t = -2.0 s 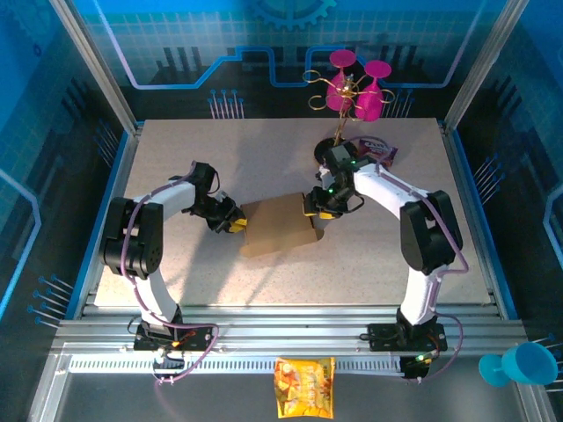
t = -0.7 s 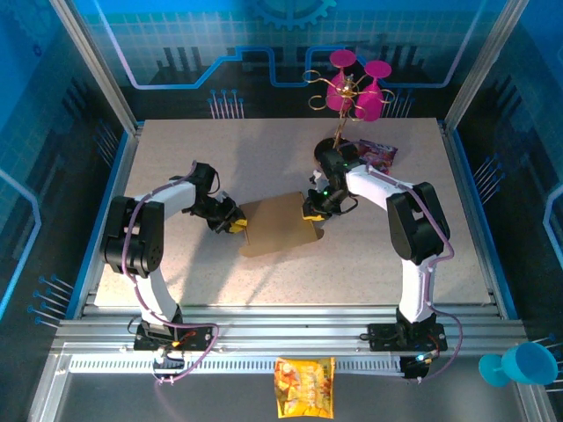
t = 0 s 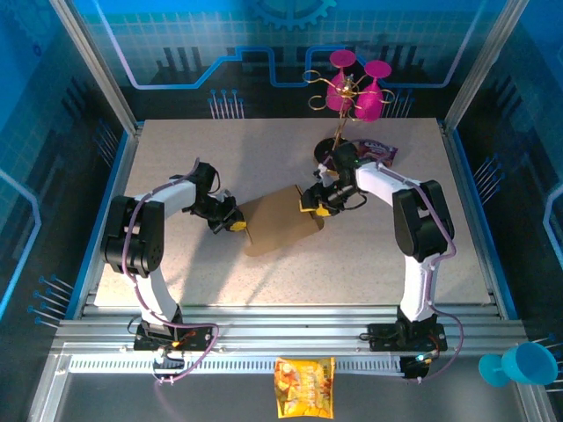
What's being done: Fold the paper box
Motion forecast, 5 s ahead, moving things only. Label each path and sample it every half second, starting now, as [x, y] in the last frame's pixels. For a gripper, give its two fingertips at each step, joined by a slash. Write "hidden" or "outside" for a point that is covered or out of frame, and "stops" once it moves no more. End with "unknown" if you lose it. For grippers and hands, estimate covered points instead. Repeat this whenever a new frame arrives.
brown cardboard box: [278, 221] [276, 219] [275, 218] [273, 216] [277, 209] [275, 200] [271, 197] [269, 194] [263, 200] [257, 206] [252, 212]
robot's left gripper: [244, 227]/[244, 227] [242, 229]/[242, 229] [241, 230]/[241, 230] [237, 229]/[239, 228] [210, 201]/[221, 180] [232, 211]/[236, 184] [247, 218]/[246, 190] [253, 205]/[249, 186] [254, 204]/[252, 191] [241, 207]/[239, 194] [233, 228]/[233, 216]
robot's right gripper: [302, 210]/[314, 214] [298, 208]/[312, 212] [290, 206]/[300, 213] [281, 210]/[287, 214] [288, 205]/[293, 213] [286, 192]/[290, 204] [286, 189]/[288, 202] [284, 187]/[286, 199] [285, 184]/[288, 202] [326, 156]/[333, 174] [299, 193]/[307, 187]

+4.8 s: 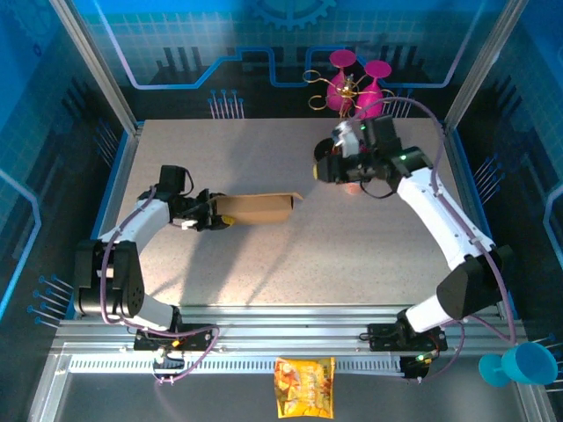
brown cardboard box: [253, 209] [251, 215] [249, 220] stops
robot's left gripper: [234, 220]/[233, 207] [231, 230]/[231, 218] [231, 231]/[231, 219] [231, 230]/[231, 218] [232, 230]/[231, 218] [232, 229]/[231, 218] [232, 230]/[231, 219] [233, 233]/[231, 221] [232, 233]/[231, 221] [221, 236]/[217, 208] [182, 218]/[189, 203]
robot's right gripper: [316, 173]/[323, 172] [296, 210]/[304, 201] [295, 206]/[296, 204] [294, 206]/[294, 206] [292, 206]/[292, 206] [289, 204]/[289, 203] [287, 204]/[288, 204] stops

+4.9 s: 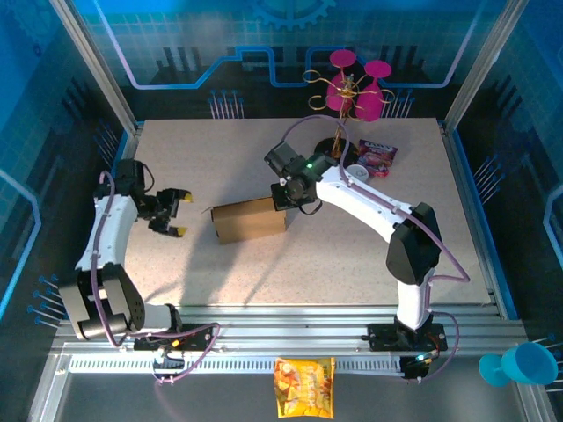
robot's left gripper: [186, 228]/[192, 204] [190, 214]/[204, 208] [193, 216]/[209, 217] [203, 213]/[212, 214] [208, 206]/[211, 206] [210, 207]/[211, 207] [213, 213]/[213, 213] [214, 216]/[214, 216] stops

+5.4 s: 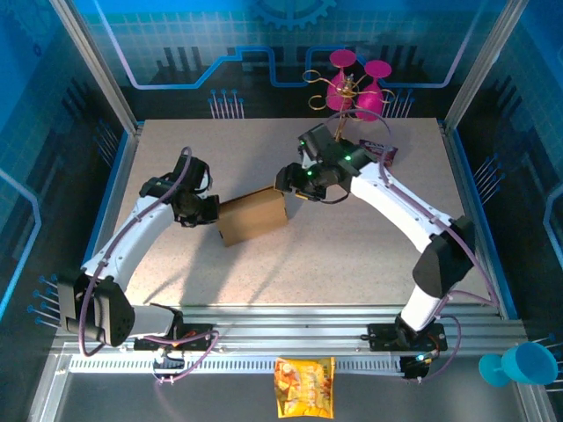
brown cardboard box: [252, 216] [252, 216] [253, 217] [253, 217] [254, 217] [254, 215] [256, 217] [260, 223] [264, 229] [267, 233] [267, 233]
robot's left gripper: [213, 218]/[213, 218] [214, 218]/[215, 218] [215, 218]/[215, 218] [205, 224]/[222, 222] [211, 223]/[222, 207] [217, 223]/[219, 216] [220, 220]/[220, 218] [226, 223]/[227, 221] [227, 262]/[236, 249] [170, 224]/[190, 197] [158, 230]/[189, 220]
robot's right gripper: [279, 189]/[296, 194] [268, 179]/[278, 201] [275, 186]/[282, 204] [276, 191]/[281, 201] [277, 192]/[280, 201] [277, 193]/[281, 201] [282, 194]/[283, 198] [286, 193]/[292, 202] [321, 226]/[335, 235] [382, 195]/[414, 207] [370, 211]/[402, 209]

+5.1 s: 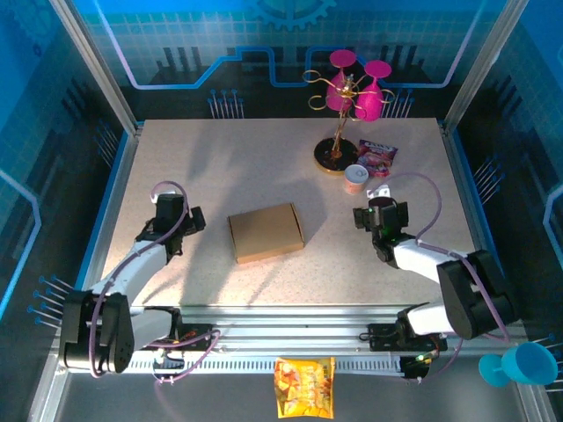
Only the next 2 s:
robot's left gripper: [163, 224]/[193, 215] [168, 208]/[196, 200] [179, 208]/[208, 205] [176, 196]/[206, 192] [176, 196]/[206, 192]
robot's right gripper: [364, 208]/[396, 205] [370, 194]/[401, 192] [365, 201]/[396, 198] [369, 195]/[400, 193] [368, 196]/[399, 194]

